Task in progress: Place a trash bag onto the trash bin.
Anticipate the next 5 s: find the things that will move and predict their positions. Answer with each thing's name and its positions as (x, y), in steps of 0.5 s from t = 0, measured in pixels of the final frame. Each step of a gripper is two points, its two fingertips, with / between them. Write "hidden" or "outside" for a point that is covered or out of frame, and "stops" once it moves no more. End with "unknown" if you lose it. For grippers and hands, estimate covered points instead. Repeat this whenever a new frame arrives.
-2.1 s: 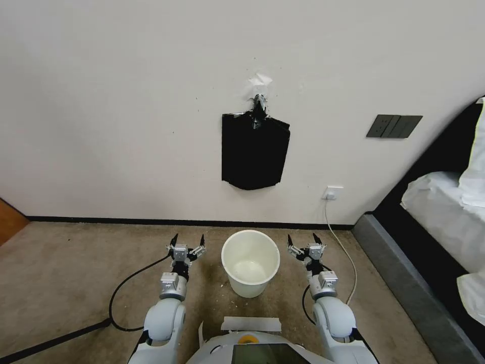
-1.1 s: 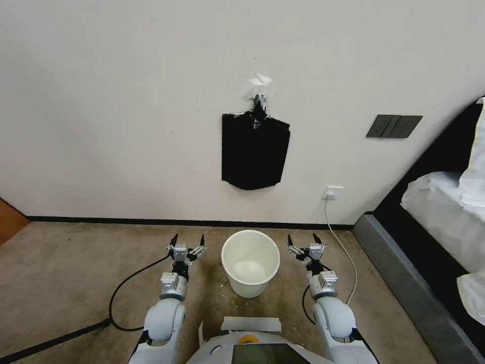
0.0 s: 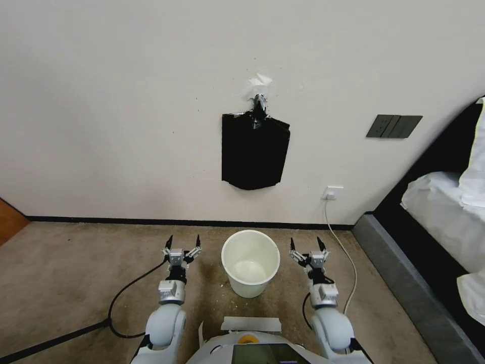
robot's left gripper: (172, 237)/(198, 236) (183, 241)/(208, 242) (175, 240)/(201, 240) (164, 242)/(191, 241) (159, 243)/(187, 242) (157, 243)/(185, 241) (153, 245)/(181, 242) stops
robot's right gripper: (317, 238)/(291, 239) (316, 237)/(290, 237) (299, 218)/(277, 219) (277, 152)/(261, 145) (265, 129)/(256, 113) (263, 128)/(254, 112) (260, 124)/(251, 107) (257, 116)/(250, 98) (258, 115)/(255, 105) (258, 112)/(258, 112) (252, 125)/(252, 125)

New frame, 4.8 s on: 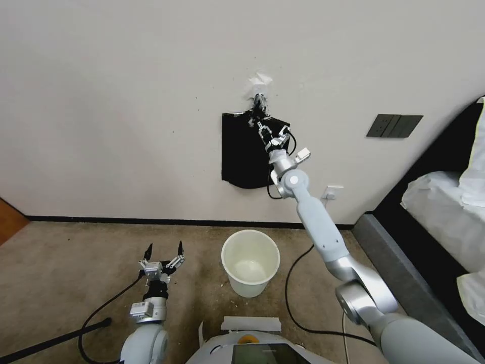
black plastic trash bag: (255, 149) (256, 149) (258, 150) (258, 153) stops
robot's left gripper: (153, 245)/(181, 242) (155, 245)/(183, 242) (158, 243)/(186, 241) (161, 242)/(189, 239) (161, 241)/(190, 239) (163, 240)/(191, 238) (164, 239)/(192, 238) (164, 240)/(192, 238) (167, 239)/(194, 238) (166, 237)/(194, 236) (160, 240)/(189, 237)
robot's right gripper: (255, 117)/(255, 117) (254, 142)/(254, 142) (255, 169)/(255, 169) (254, 189)/(253, 189) (251, 203)/(251, 203) (250, 209)/(250, 209) (250, 217)/(250, 217) (263, 206)/(259, 207) (293, 196)/(274, 205) (271, 168)/(250, 190) (256, 163)/(243, 183)

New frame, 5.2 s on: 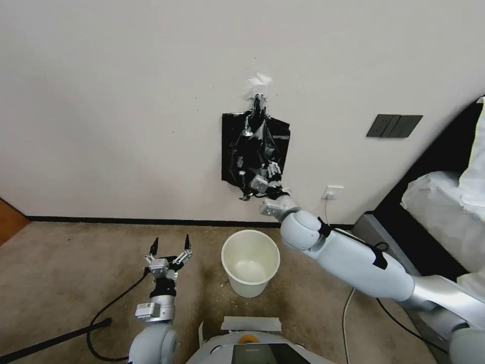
robot's left gripper: (159, 239)/(188, 236) (159, 238)/(188, 234) (157, 220)/(188, 221) (170, 180)/(201, 190) (204, 143)/(231, 159) (228, 141)/(250, 160) (237, 150)/(257, 167) (242, 157)/(252, 166) (243, 161)/(243, 161) (237, 148)/(237, 148) (221, 166)/(221, 166)
robot's right gripper: (263, 158)/(253, 174) (277, 153)/(272, 160) (271, 154)/(270, 154) (272, 148)/(272, 148) (275, 146)/(274, 146) (279, 145)/(278, 145) (280, 145)/(280, 145) (281, 142)/(281, 142) (282, 143)/(282, 143) (286, 155)/(286, 156) (278, 175)/(278, 175)

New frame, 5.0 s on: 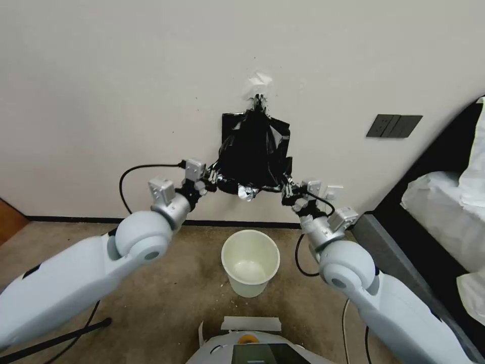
black plastic trash bag: (252, 160) (245, 203) (253, 221) (259, 237) (257, 245) (255, 253) (254, 258) (255, 265) (253, 270) stops
robot's left gripper: (221, 166)/(221, 166) (223, 182)/(223, 182) (236, 200)/(236, 200) (236, 220)/(236, 220) (230, 237)/(230, 237) (227, 255)/(227, 255) (226, 268)/(226, 268) (224, 274)/(224, 274) (220, 272)/(220, 272) (214, 270)/(217, 270) (206, 271)/(223, 272)
robot's right gripper: (278, 175)/(278, 175) (274, 194)/(274, 194) (285, 212)/(285, 212) (287, 227)/(287, 227) (282, 247)/(282, 247) (279, 259)/(279, 259) (281, 271)/(281, 271) (280, 278)/(280, 278) (278, 275)/(277, 275) (281, 276)/(276, 275) (291, 281)/(273, 278)

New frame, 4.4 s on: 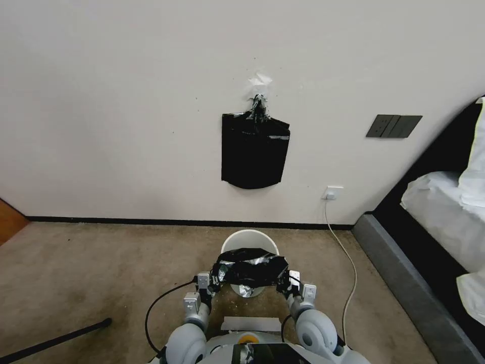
black plastic trash bag: (250, 269) (250, 269) (251, 270) (251, 270) (251, 270) (251, 270) (251, 270) (251, 270) (250, 274) (243, 265) (242, 255)
white trash bin: (250, 263) (250, 263) (250, 263) (250, 263) (250, 263) (250, 263) (250, 263) (250, 263) (249, 263) (247, 254) (253, 246)
robot's left gripper: (215, 269)/(216, 269) (207, 271)/(221, 272) (202, 270)/(225, 273) (195, 267)/(219, 275) (175, 257)/(202, 261) (175, 248)/(204, 252) (172, 257)/(201, 261) (171, 257)/(200, 259) (171, 257)/(200, 259) (169, 255)/(199, 257) (174, 254)/(203, 256)
robot's right gripper: (280, 274)/(277, 274) (289, 280)/(274, 278) (295, 283)/(271, 280) (301, 279)/(276, 277) (292, 230)/(268, 235) (274, 218)/(258, 229) (262, 227)/(250, 239) (256, 233)/(250, 240) (253, 237)/(252, 238) (259, 231)/(259, 231) (273, 232)/(272, 231)

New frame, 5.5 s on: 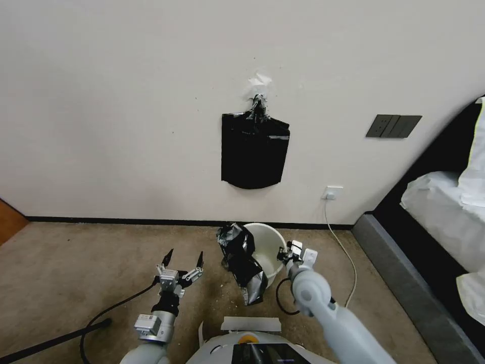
robot's left gripper: (174, 251)/(202, 253) (173, 250)/(202, 252) (176, 252)/(204, 254) (179, 255)/(208, 256) (182, 256)/(210, 257) (186, 256)/(214, 258) (201, 254)/(227, 256) (218, 250)/(241, 251) (220, 255)/(239, 255) (228, 259)/(235, 258) (230, 252)/(230, 252)
robot's right gripper: (282, 244)/(281, 244) (275, 253)/(275, 253) (284, 253)/(275, 250) (273, 243)/(250, 249) (255, 246)/(235, 254) (253, 247)/(246, 250) (257, 244)/(257, 244) (265, 244)/(265, 244) (266, 245)/(266, 245) (267, 245)/(267, 245) (265, 236)/(265, 236)

